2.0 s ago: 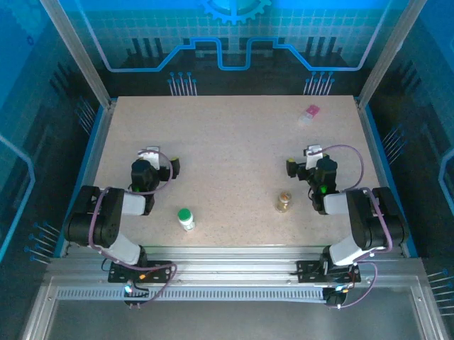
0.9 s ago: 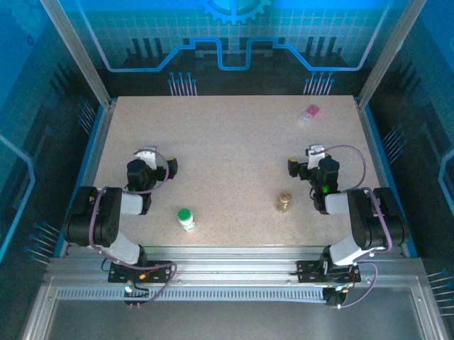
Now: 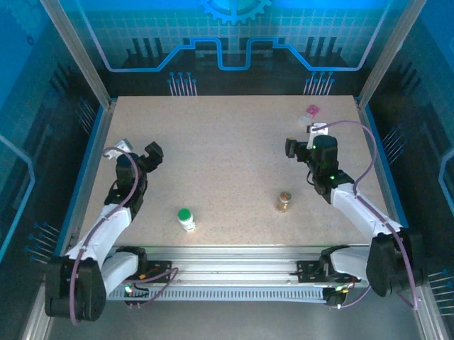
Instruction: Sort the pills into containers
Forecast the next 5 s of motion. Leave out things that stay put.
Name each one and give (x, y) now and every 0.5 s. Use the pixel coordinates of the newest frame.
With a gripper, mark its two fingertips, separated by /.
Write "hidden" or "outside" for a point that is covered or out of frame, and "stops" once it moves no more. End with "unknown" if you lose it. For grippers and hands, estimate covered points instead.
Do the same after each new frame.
pink and clear pill organizer: (309, 115) hidden (309, 115) hidden hidden (282, 105) (267, 125) (241, 159) (236, 166) stops
robot's left gripper: (132, 159)/(152, 146) (142, 149)/(162, 135) (143, 158)/(165, 148) (143, 158)/(165, 149) (143, 158)/(166, 149) (142, 158)/(165, 150) (142, 159)/(165, 150) (142, 159)/(165, 151) (140, 160)/(165, 152) (153, 142)/(178, 137) (188, 124)/(211, 128)
robot's right gripper: (292, 139)/(319, 139) (295, 128)/(320, 131) (299, 111)/(319, 116) (298, 116)/(313, 119) (304, 120)/(313, 122) (306, 118)/(315, 118) (244, 146)/(247, 138) (247, 167)/(245, 159) (245, 168)/(238, 148) (239, 141)/(252, 124) (251, 153)/(265, 154)

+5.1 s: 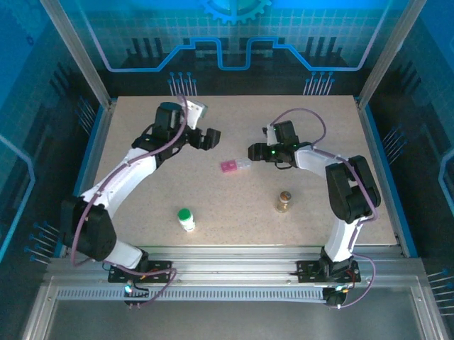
robot's left gripper: (197, 123)/(218, 133) (213, 142)/(225, 161) (221, 151)/(229, 169) (220, 156)/(228, 173) (221, 159)/(226, 173) (221, 162)/(225, 173) (221, 164)/(223, 170) (215, 157)/(221, 165) (217, 156)/(223, 171) (220, 158)/(225, 169) (219, 158)/(223, 165)
robot's right gripper: (250, 154)/(263, 154) (244, 161)/(254, 161) (241, 161)/(249, 160) (241, 161)/(248, 161) (240, 161)/(247, 161) (240, 161)/(247, 161) (240, 159)/(247, 159) (240, 158)/(247, 158) stops

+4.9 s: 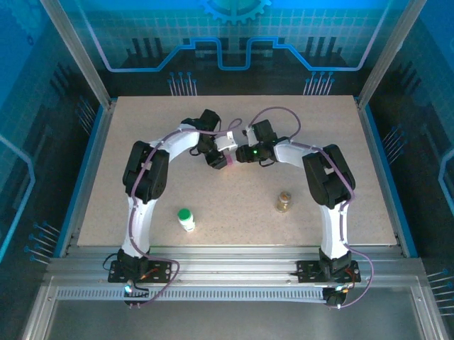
robot's left gripper: (220, 159)/(223, 166) (218, 160)/(223, 165) (210, 156)/(218, 162) (211, 148)/(220, 157) (212, 148)/(220, 163) (209, 139)/(219, 154) (210, 135)/(220, 151) (209, 144)/(219, 158) (202, 115)/(219, 128) (171, 128)/(194, 130) (157, 157)/(182, 162)
robot's right gripper: (239, 157)/(246, 156) (237, 156)/(245, 154) (237, 155)/(246, 153) (237, 155)/(245, 153) (237, 155)/(245, 153) (237, 155)/(245, 153) (236, 155)/(245, 153) (236, 154)/(244, 151) (241, 155)/(251, 153) (255, 156)/(271, 151) (277, 189)/(297, 184)

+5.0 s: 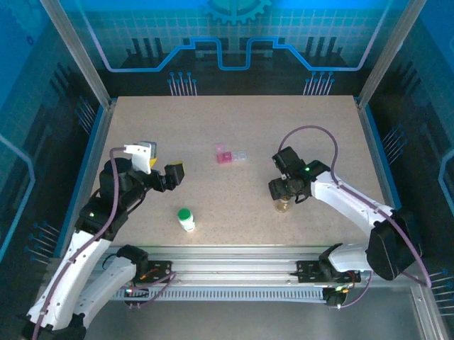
clear pill bottle with gold cap: (284, 202) (284, 202) (274, 184) (263, 175) (253, 166) (247, 162) (246, 163) (246, 160) (245, 153) (244, 149) (242, 154)
robot's left gripper: (157, 157)/(182, 162) (156, 154)/(181, 159) (166, 146)/(187, 145) (222, 145)/(233, 160) (246, 156)/(250, 177) (249, 157)/(252, 175) (250, 159)/(253, 173) (248, 160)/(252, 173) (244, 150)/(252, 161) (245, 147)/(253, 157) (244, 153)/(251, 163)
robot's right gripper: (277, 191)/(297, 185) (275, 203)/(291, 199) (272, 186)/(283, 183) (263, 157)/(274, 154) (255, 160)/(264, 157) (250, 160)/(258, 157) (249, 162)/(257, 160) (259, 155)/(273, 153) (253, 147)/(268, 147) (249, 137)/(260, 138) (249, 144)/(253, 143)

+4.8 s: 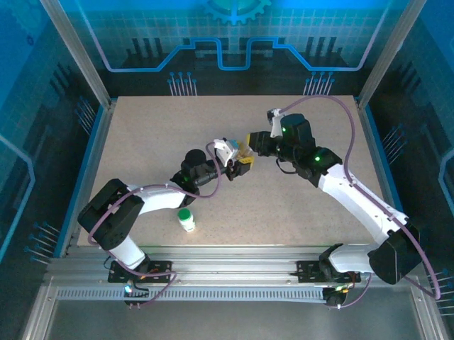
clear pill bottle with gold cap: (245, 149) (237, 161) (236, 162) (233, 156) (231, 149) (232, 150) (234, 158) (235, 163) (235, 163) (233, 153) (234, 152)
robot's left gripper: (245, 148)/(252, 158) (242, 159)/(244, 172) (239, 163)/(239, 176) (232, 150)/(238, 162) (228, 147)/(237, 157) (230, 147)/(238, 157) (233, 154)/(240, 165) (239, 170)/(240, 184) (238, 168)/(240, 182) (234, 150)/(242, 161) (233, 148)/(242, 158)
robot's right gripper: (251, 137)/(256, 137) (242, 155)/(245, 150) (239, 170)/(240, 150) (243, 144)/(258, 127) (231, 133)/(251, 130) (230, 137)/(245, 136) (236, 146)/(240, 144) (240, 173)/(239, 160) (246, 180)/(249, 151) (244, 138)/(263, 134) (237, 140)/(252, 139)

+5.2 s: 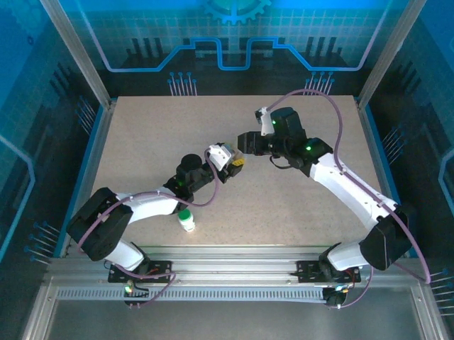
clear pill bottle with gold cap: (234, 152) (236, 157) (236, 166) (236, 167) (233, 158) (230, 154) (229, 154) (229, 153) (229, 153) (233, 159) (235, 169)
robot's left gripper: (233, 148)/(242, 159) (235, 155)/(241, 166) (239, 167)/(241, 180) (239, 167)/(241, 181) (233, 154)/(240, 166) (229, 152)/(237, 163) (229, 151)/(237, 162) (228, 151)/(237, 161) (229, 151)/(237, 161) (234, 157)/(241, 170) (238, 166)/(242, 181)
robot's right gripper: (239, 141)/(249, 141) (241, 151)/(244, 146) (241, 168)/(241, 152) (245, 170)/(246, 145) (247, 139)/(265, 131) (232, 137)/(249, 135) (230, 142)/(244, 141) (231, 143)/(241, 142) (232, 143)/(239, 142) (235, 159)/(236, 149) (241, 169)/(238, 157)

